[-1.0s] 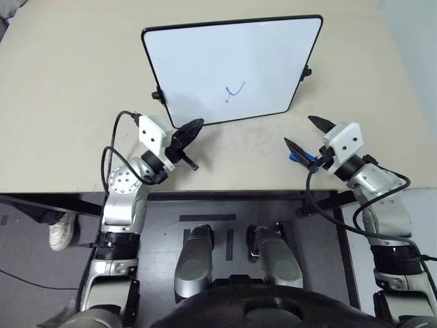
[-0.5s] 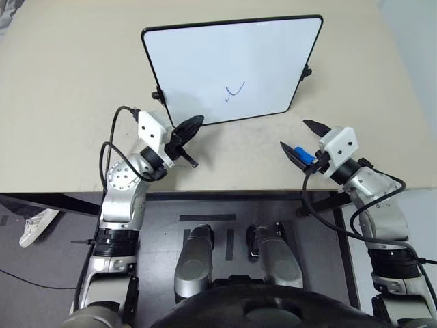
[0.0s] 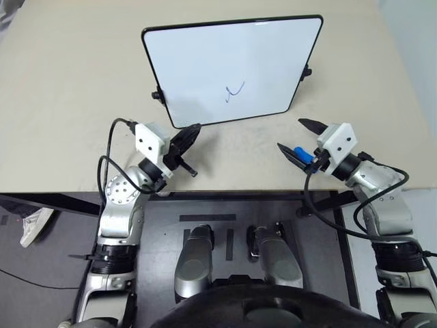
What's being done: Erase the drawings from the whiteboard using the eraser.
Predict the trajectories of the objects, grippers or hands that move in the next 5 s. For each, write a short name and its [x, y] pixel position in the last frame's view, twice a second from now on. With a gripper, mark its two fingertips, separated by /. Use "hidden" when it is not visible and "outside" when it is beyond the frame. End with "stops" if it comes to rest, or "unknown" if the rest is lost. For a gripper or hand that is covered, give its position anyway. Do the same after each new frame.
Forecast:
blue bone-shaped eraser: [305, 159] [305, 159] [311, 155] [309, 156] [258, 91] [239, 91] [237, 99] [232, 101] [228, 103] [235, 76] [230, 106]
right gripper: [298, 120]/[277, 143] [303, 158]/[287, 182] [310, 150]/[294, 172] [305, 153]/[301, 158] [259, 90]/[254, 97] [239, 91]/[236, 98] [237, 96]/[235, 103] [232, 99]/[230, 106] [228, 101]/[226, 108] [234, 76]/[231, 84] [229, 105]/[228, 113]

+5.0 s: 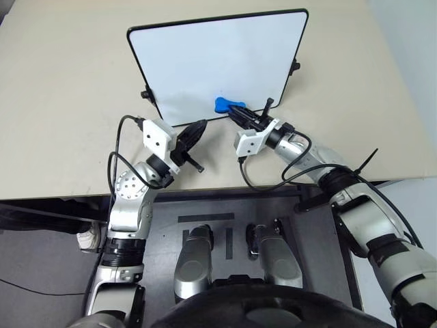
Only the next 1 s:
blue bone-shaped eraser: [230, 106] [231, 85] [271, 103]
right gripper: [229, 105]/[228, 113] [231, 85]/[229, 92] [272, 103]/[267, 111]

